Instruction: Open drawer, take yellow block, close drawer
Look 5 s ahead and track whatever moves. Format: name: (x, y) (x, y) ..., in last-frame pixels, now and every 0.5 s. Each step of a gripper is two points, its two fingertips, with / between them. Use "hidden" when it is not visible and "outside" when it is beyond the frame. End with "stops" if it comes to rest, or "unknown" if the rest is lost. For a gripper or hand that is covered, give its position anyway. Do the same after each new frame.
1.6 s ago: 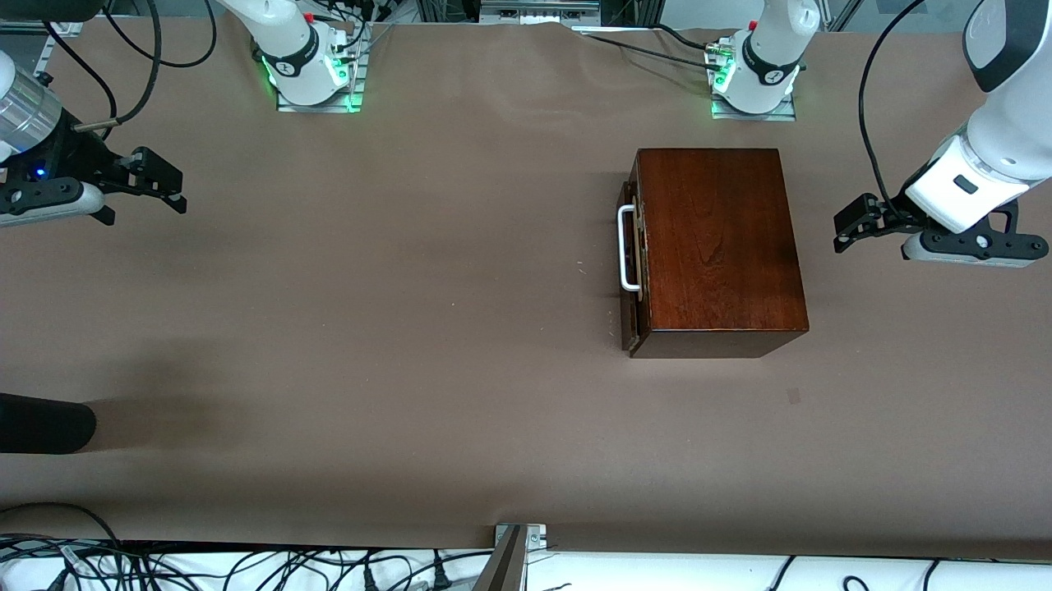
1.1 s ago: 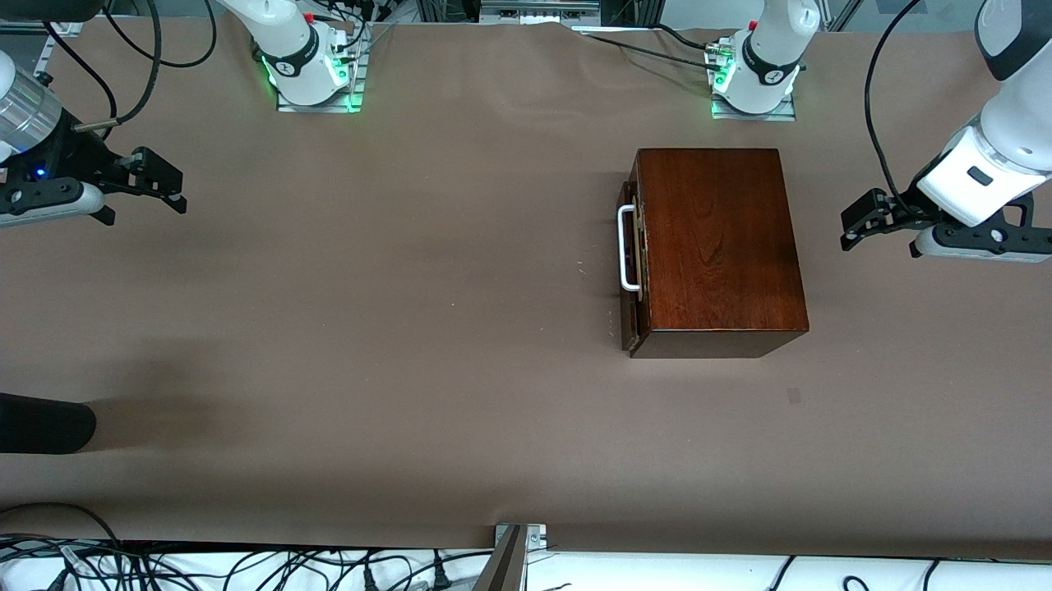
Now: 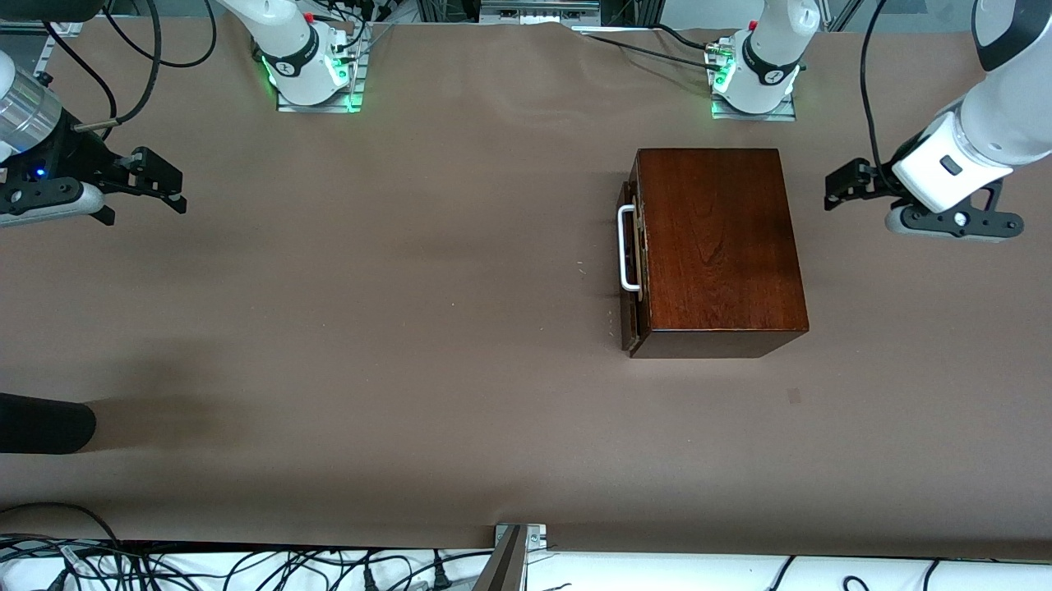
wooden drawer with white handle: (700, 251) (700, 251) (700, 251) (700, 251) (700, 251) (700, 251) (700, 251) (693, 251) (661, 251) (641, 251) (634, 251)
robot's left gripper: (832, 198)/(896, 204) (760, 168)/(818, 188) (690, 168)/(741, 201) (591, 212)/(644, 228) (570, 217)/(619, 226) (577, 214)/(623, 218) (582, 227)/(627, 229) (573, 234)/(617, 236) (544, 234)/(588, 236) (513, 232)/(558, 235) (585, 227)/(641, 223)

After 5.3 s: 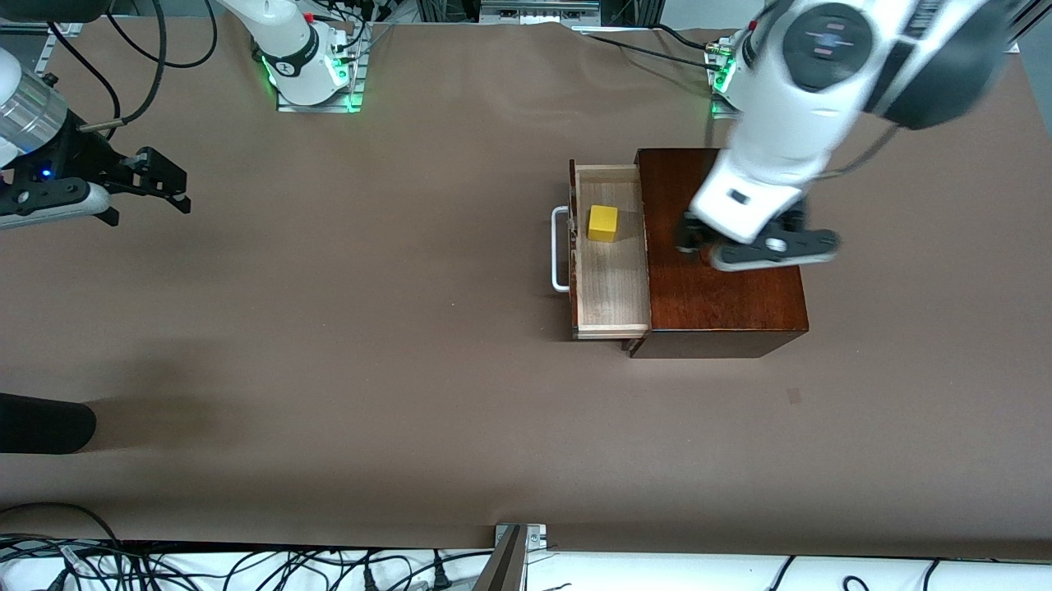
yellow block: (603, 222) (603, 222) (603, 222) (603, 222) (603, 222) (603, 222) (603, 224) (604, 226) (586, 228) (469, 264) (297, 319)
robot's left gripper: (696, 248)/(760, 242) (832, 248)/(898, 253) (856, 240)/(919, 245) (852, 232)/(915, 236) (852, 232)/(915, 235) (852, 232)/(915, 235) (852, 232)/(915, 235) (852, 232)/(915, 235) (852, 232)/(915, 236) (850, 225)/(913, 237) (746, 183)/(783, 227)
robot's right gripper: (120, 220)/(186, 209) (226, 240)/(284, 219) (445, 202)/(481, 163) (571, 222)/(588, 180) (594, 229)/(602, 189) (598, 235)/(604, 196) (597, 242)/(604, 203) (594, 244)/(598, 220) (591, 235)/(595, 211) (485, 271)/(503, 243) (277, 328)/(310, 303)

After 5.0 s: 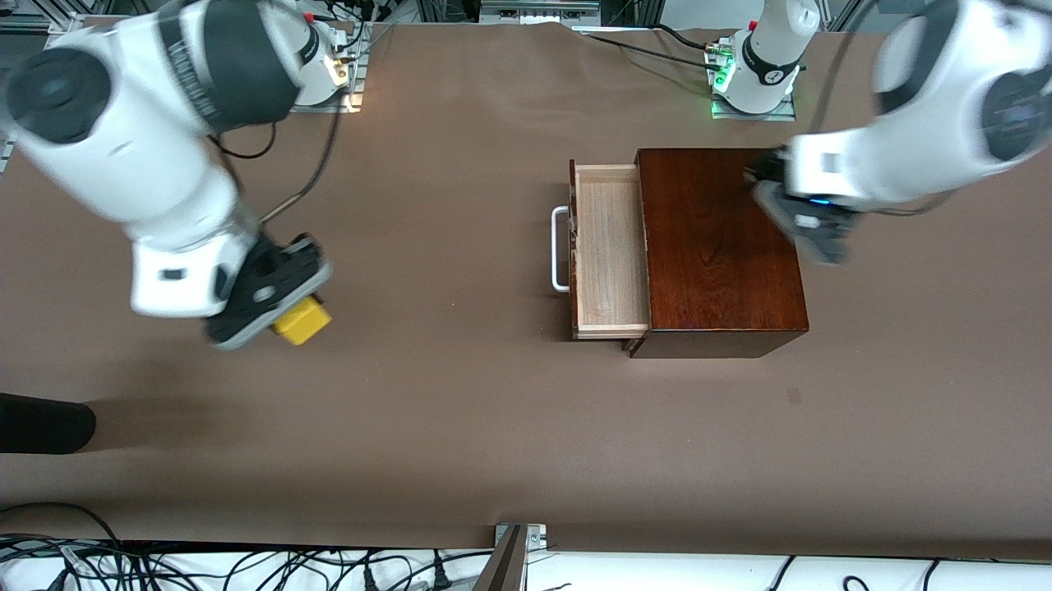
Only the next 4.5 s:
wooden drawer with white handle: (633, 251) (633, 251) (633, 251) (647, 251) (678, 251) (700, 251) stops
yellow block: (299, 318) (252, 327) (272, 306) (288, 296) (296, 298) stops
robot's left gripper: (755, 186)/(793, 229) (579, 161)/(592, 213) (523, 213)/(518, 258) (556, 215)/(553, 259) (597, 221)/(599, 266) (610, 225)/(612, 270) (617, 226)/(620, 271) (609, 219)/(614, 268) (736, 241)/(768, 294) (810, 243)/(878, 269)
robot's right gripper: (282, 326)/(316, 301) (230, 327)/(260, 311) (254, 304)/(281, 296) (276, 292)/(302, 289) (286, 296)/(311, 294) (270, 303)/(312, 298) (216, 278)/(268, 271) (158, 234)/(220, 225) (145, 238)/(208, 229) (134, 233)/(198, 225)

